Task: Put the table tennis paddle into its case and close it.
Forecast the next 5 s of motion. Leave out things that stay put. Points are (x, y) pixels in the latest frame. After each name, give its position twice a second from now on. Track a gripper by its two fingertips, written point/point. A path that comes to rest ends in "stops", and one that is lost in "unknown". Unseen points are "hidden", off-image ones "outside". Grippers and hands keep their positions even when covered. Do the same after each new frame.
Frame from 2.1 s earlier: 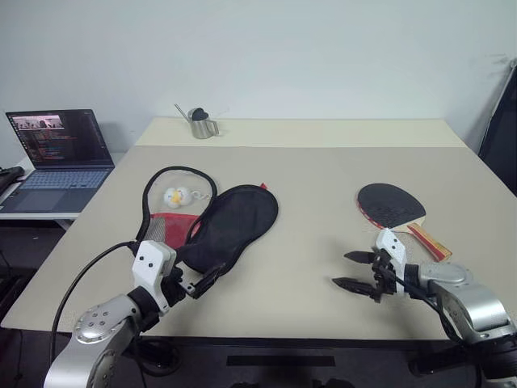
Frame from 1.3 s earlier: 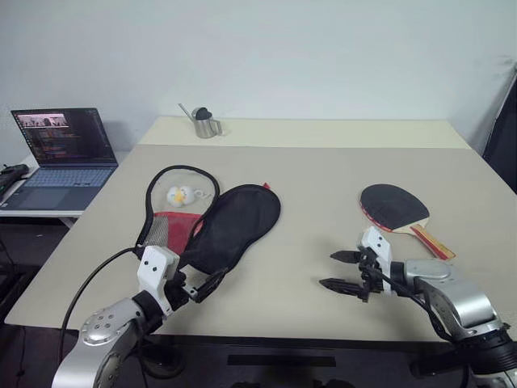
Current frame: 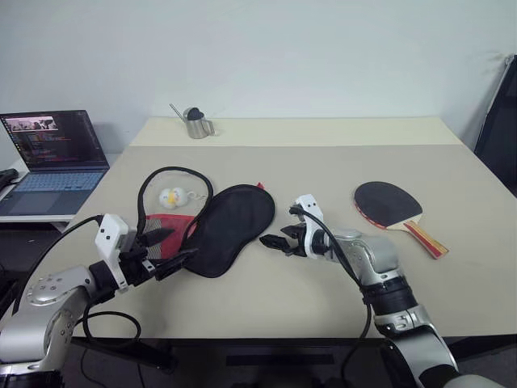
black and red paddle case: (204, 221) (192, 226) (189, 226) (183, 226) (183, 226) (183, 226) stops
table tennis paddle: (395, 213) (380, 208) (376, 206) (376, 205) (376, 205) (376, 205) (375, 205) (372, 205) stops
white plush duck keychain: (176, 197) (161, 202) (158, 202) (155, 203) stops
left gripper: (174, 230)/(199, 249) (171, 229)/(193, 247) (171, 229)/(193, 247) (173, 226)/(195, 244) (175, 226)/(197, 244) (175, 226)/(198, 243) (160, 232)/(184, 248) (140, 230)/(164, 242) (138, 227)/(162, 239) (143, 226)/(167, 238) (153, 232)/(178, 246)
right gripper: (279, 230)/(259, 238) (262, 230)/(239, 236) (253, 226)/(231, 234) (244, 221)/(222, 226) (244, 218)/(225, 226) (245, 214)/(232, 225) (240, 207)/(229, 222) (226, 235)/(214, 255) (234, 235)/(222, 252) (236, 241)/(217, 251) (226, 234)/(200, 249)

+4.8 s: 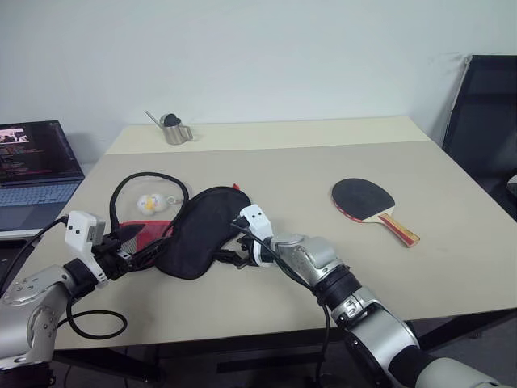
black and red paddle case: (181, 226) (177, 226) (179, 225) (183, 223) (200, 217) (239, 212) (254, 208) stops
white plush duck keychain: (153, 204) (150, 204) (152, 203) (154, 202) (164, 199) (202, 191) (217, 187) stops
left gripper: (145, 225)/(170, 238) (159, 243)/(184, 255) (155, 255)/(179, 258) (160, 259)/(182, 256) (194, 246)/(205, 244) (234, 240)/(243, 241) (244, 246)/(253, 249) (215, 232)/(226, 238) (197, 210)/(209, 218) stops
right gripper: (236, 240)/(212, 254) (222, 227)/(195, 245) (248, 221)/(231, 245) (269, 216)/(258, 242) (282, 214)/(271, 238) (297, 213)/(286, 237) (310, 212)/(296, 234) (312, 210)/(295, 226) (310, 212)/(291, 221) (308, 218)/(294, 225) (305, 224)/(297, 229)

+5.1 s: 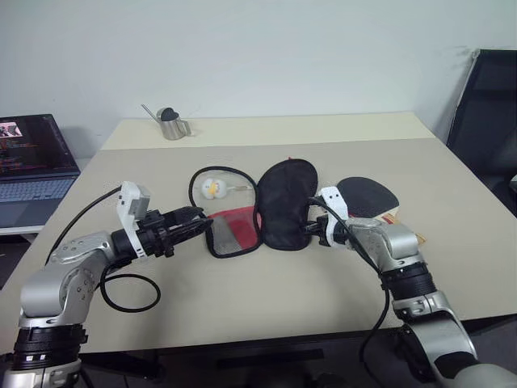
table tennis paddle: (374, 206) (374, 206) (374, 206) (374, 206) (370, 206) (367, 205) (367, 192) (309, 190) (293, 196) (290, 193) (288, 194)
left gripper: (204, 209)/(214, 220) (208, 208)/(219, 219) (214, 207)/(225, 218) (236, 201)/(246, 214) (240, 199)/(249, 213) (235, 205)/(244, 219) (212, 211)/(221, 224) stops
right gripper: (308, 224)/(302, 228) (325, 216)/(312, 221) (343, 202)/(326, 209) (402, 205)/(378, 216) (393, 219)/(372, 230) (388, 218)/(376, 224) (382, 209)/(372, 213) (324, 209)/(314, 212) (307, 211)/(296, 216) (302, 210)/(292, 214) (300, 211)/(289, 215)

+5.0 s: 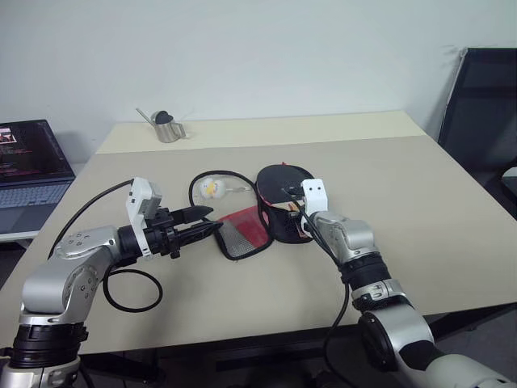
left gripper: (214, 209)/(224, 222) (214, 209)/(224, 222) (214, 209)/(224, 222) (214, 209)/(224, 222) (214, 209)/(224, 222) (213, 207)/(224, 222) (213, 208)/(224, 222) (213, 205)/(225, 220) (213, 206)/(225, 221) (212, 204)/(224, 218) (199, 205)/(212, 217)
right gripper: (300, 211)/(289, 215) (300, 210)/(290, 214) (304, 207)/(294, 211) (300, 210)/(289, 214) (299, 211)/(289, 215) (301, 212)/(291, 216) (301, 212)/(290, 216) (301, 213)/(288, 217) (305, 213)/(284, 217) (320, 194)/(297, 200) (321, 188)/(301, 197)

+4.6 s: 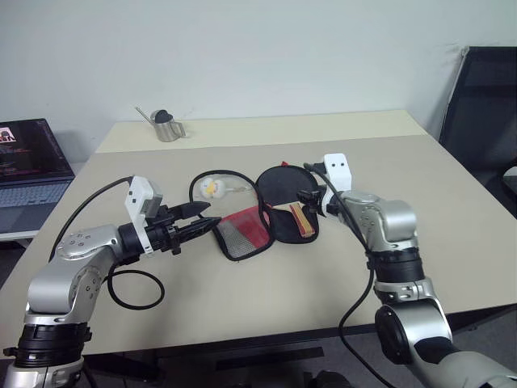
black and red paddle case: (256, 210) (262, 210) (268, 210) (276, 210) (277, 210) (277, 210) (277, 209) (278, 209) (284, 207) (303, 200) (310, 202)
table tennis paddle: (289, 196) (295, 196) (301, 197) (310, 198) stops
white plush duck keychain: (216, 188) (222, 187) (228, 187) (237, 185) stops
left gripper: (211, 204)/(222, 217) (196, 205)/(209, 217) (181, 207)/(196, 217) (171, 208)/(187, 216) (185, 206)/(200, 214) (199, 203)/(213, 211) (211, 203)/(224, 212) (210, 206)/(223, 213) (225, 204)/(237, 210) (272, 177)/(282, 186) (294, 174)/(306, 182)
right gripper: (319, 188)/(296, 195) (322, 188)/(302, 197) (324, 187)/(307, 200) (326, 187)/(312, 202) (334, 194)/(322, 210) (341, 202)/(332, 219) (349, 203)/(340, 221) (351, 204)/(341, 221) (352, 204)/(342, 220) (355, 202)/(345, 218) (363, 196)/(349, 210)

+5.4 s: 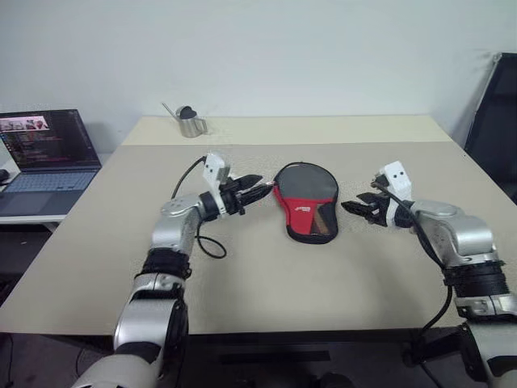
black and red paddle case: (307, 201) (308, 201) (301, 201) (295, 200) (291, 200) (287, 200) (289, 227) (291, 252) (288, 259) (289, 264) (291, 266)
table tennis paddle: (309, 196) (309, 196) (303, 196) (296, 196) (292, 196) (288, 196) (290, 221) (292, 244) (290, 249) (292, 254) (293, 255)
white plush duck keychain: hidden hidden hidden (224, 186) (220, 187) (216, 189) (227, 193) (238, 198) (238, 200) (241, 203) (243, 204)
left gripper: (263, 177)/(274, 186) (245, 176)/(257, 185) (241, 177)/(253, 186) (237, 181)/(249, 190) (231, 189)/(243, 198) (218, 205)/(229, 216) (223, 232)/(232, 246) (229, 253)/(235, 270) (235, 257)/(241, 274) (240, 259)/(244, 276) (242, 259)/(246, 276)
right gripper: (356, 196)/(341, 204) (344, 196)/(329, 205) (331, 200)/(315, 207) (322, 203)/(308, 208) (314, 207)/(304, 211) (307, 211)/(300, 213) (308, 237)/(301, 239) (309, 262)/(304, 264) (306, 271)/(300, 273) (308, 276)/(301, 279) (309, 277)/(302, 280)

